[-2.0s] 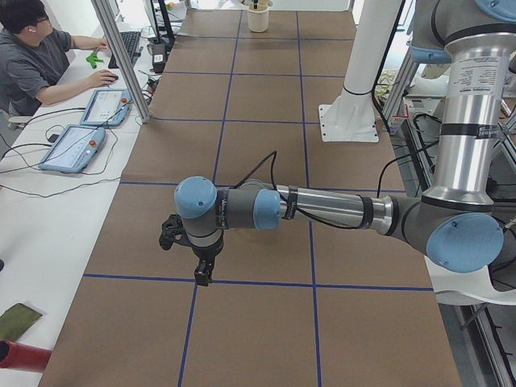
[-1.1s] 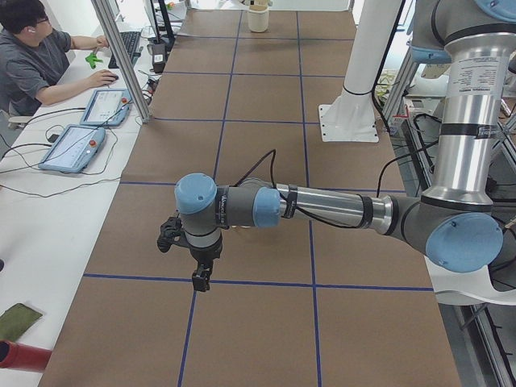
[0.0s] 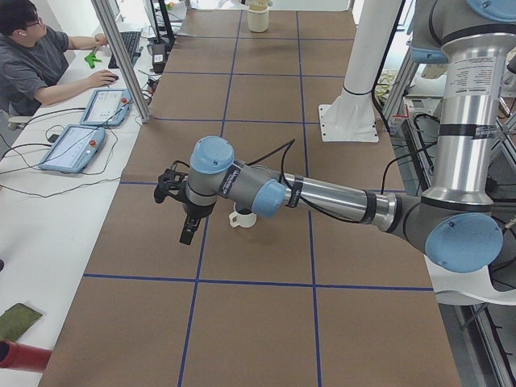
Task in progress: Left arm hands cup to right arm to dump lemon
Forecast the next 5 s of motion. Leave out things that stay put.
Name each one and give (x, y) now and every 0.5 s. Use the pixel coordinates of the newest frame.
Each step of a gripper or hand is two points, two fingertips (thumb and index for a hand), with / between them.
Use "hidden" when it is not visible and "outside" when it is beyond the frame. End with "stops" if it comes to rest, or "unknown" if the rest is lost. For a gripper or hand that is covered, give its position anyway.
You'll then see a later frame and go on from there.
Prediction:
white mug: (244, 217) (244, 217) (244, 217) (244, 217) (244, 217) (242, 206) (241, 195) (234, 174) (222, 142) (221, 119) (220, 95)
hand on the right: (106, 44)/(108, 41) (84, 44)/(87, 40) outside outside outside outside outside outside outside outside outside
robot's left gripper: (187, 240)/(197, 214) (206, 231)/(213, 207) (230, 233)/(232, 210) (241, 228)/(241, 206) (244, 227)/(244, 209) (246, 216)/(246, 215) (247, 205)/(247, 204) (233, 174)/(233, 173) (221, 139)/(221, 138) (221, 108)/(221, 108) (221, 90)/(221, 90)
robot's right gripper: (244, 5)/outside (242, 11)/(237, 6) (241, 14)/(237, 9) (241, 14)/(237, 9) (241, 14)/(237, 9) (241, 14)/(237, 9) (240, 14)/(235, 9) (232, 21)/(223, 16) (227, 41)/(216, 33) (232, 59)/(220, 50) (245, 73)/(232, 62)

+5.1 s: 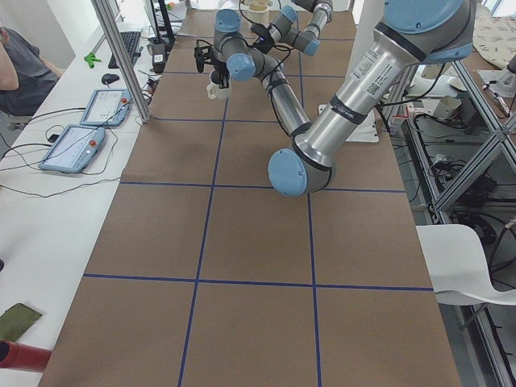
white mug: (220, 88) (227, 83) (233, 80) (238, 78) (244, 76) (246, 75) (248, 75) (249, 74) hidden hidden hidden
robot's left gripper: (222, 87)/(222, 87) (227, 82)/(227, 81) (237, 80)/(237, 79) (243, 77)/(243, 77) (247, 74)/(247, 74) (250, 71)/(250, 71) (252, 70)/(252, 70) (252, 73)/(252, 64) (245, 81)/(244, 62) (231, 108)/(232, 89) (219, 146)/(225, 127)
robot's right gripper: (248, 75)/(235, 64) (252, 76)/(239, 65) (252, 75)/(239, 64) (252, 76)/(239, 65) (252, 77)/(239, 66) (253, 77)/(240, 66) (253, 78)/(240, 67) (253, 79)/(241, 69) (252, 78)/(241, 69) (239, 73)/(230, 63) (223, 61)/(218, 51)

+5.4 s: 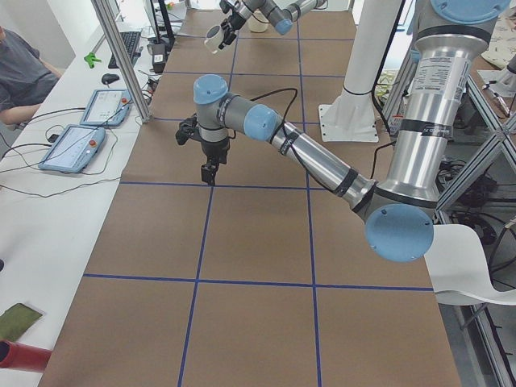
white mug: (214, 39) (225, 24) (237, 12) (251, 5) (254, 3) (255, 2) (254, 2) stops
robot's left gripper: (212, 183)/(223, 163) (213, 218)/(228, 196) (215, 223)/(230, 200) (216, 225)/(230, 202) (227, 234)/(238, 209) (227, 227)/(237, 202) (226, 226)/(236, 200) (225, 225)/(235, 199) (223, 222)/(233, 197) stops
robot's right gripper: (219, 48)/(216, 40) (226, 31)/(223, 24) (240, 16)/(240, 14) (250, 8)/(253, 9) (251, 2)/(255, 7) outside/(256, 5) outside/(254, 4) outside/(250, 3) outside/(252, 1) outside outside

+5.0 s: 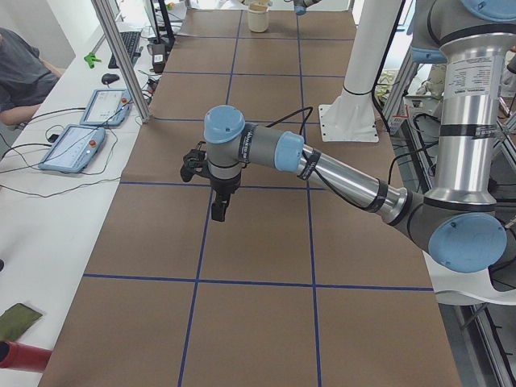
robot's right gripper: outside outside outside outside outside outside outside outside outside (262, 2)/outside outside

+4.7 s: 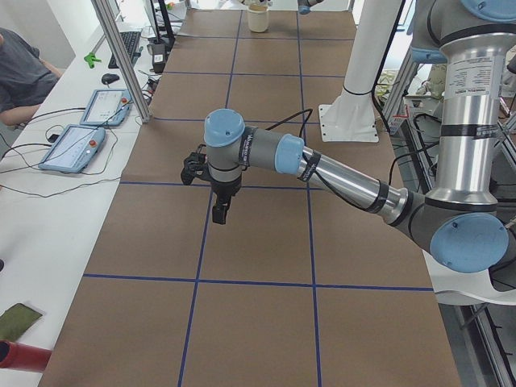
white mug: (252, 0) (247, 0) (236, 12) (223, 26) (214, 36) hidden hidden (202, 78) (206, 80) (210, 81) (214, 83)
robot's left gripper: (222, 222)/(231, 196) (216, 215)/(228, 191) (213, 205)/(226, 181) (205, 186)/(219, 163) (210, 152)/(216, 130) (221, 124)/(222, 102) (222, 106)/(221, 86) (214, 94)/(209, 75) (212, 90)/(207, 72) (216, 90)/(211, 72) (218, 89)/(214, 74)
robot's right gripper: (260, 1)/outside outside (238, 9)/(233, 4) (225, 26)/(218, 20) (215, 53)/(209, 45) (213, 74)/(206, 64) (207, 82)/(201, 71) (205, 85)/(199, 73) (209, 87)/(202, 73) (214, 90)/(207, 75) (216, 90)/(209, 76)

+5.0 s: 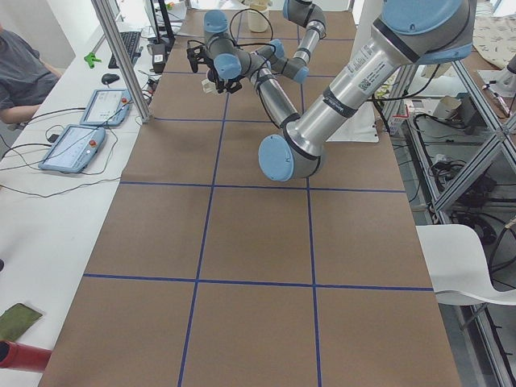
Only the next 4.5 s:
white mug: (214, 83) (214, 83) (215, 82) (215, 82) (215, 81) (215, 81) (215, 81) (212, 85) (207, 92) (205, 95)
robot's left gripper: (218, 89)/(214, 74) (220, 87)/(216, 75) (221, 86)/(219, 77) (221, 84)/(220, 80) (220, 84)/(220, 81) (220, 84)/(220, 83) (220, 84)/(220, 83) (218, 82)/(218, 81) (211, 86)/(210, 86) (210, 112)/(210, 111)
robot's right gripper: (216, 90)/(209, 76) (217, 90)/(210, 75) (218, 89)/(211, 75) (218, 89)/(211, 75) (220, 88)/(212, 72) (221, 86)/(213, 70) (225, 82)/(216, 66) (234, 81)/(226, 66) (237, 78)/(229, 64) (225, 73)/(218, 60)

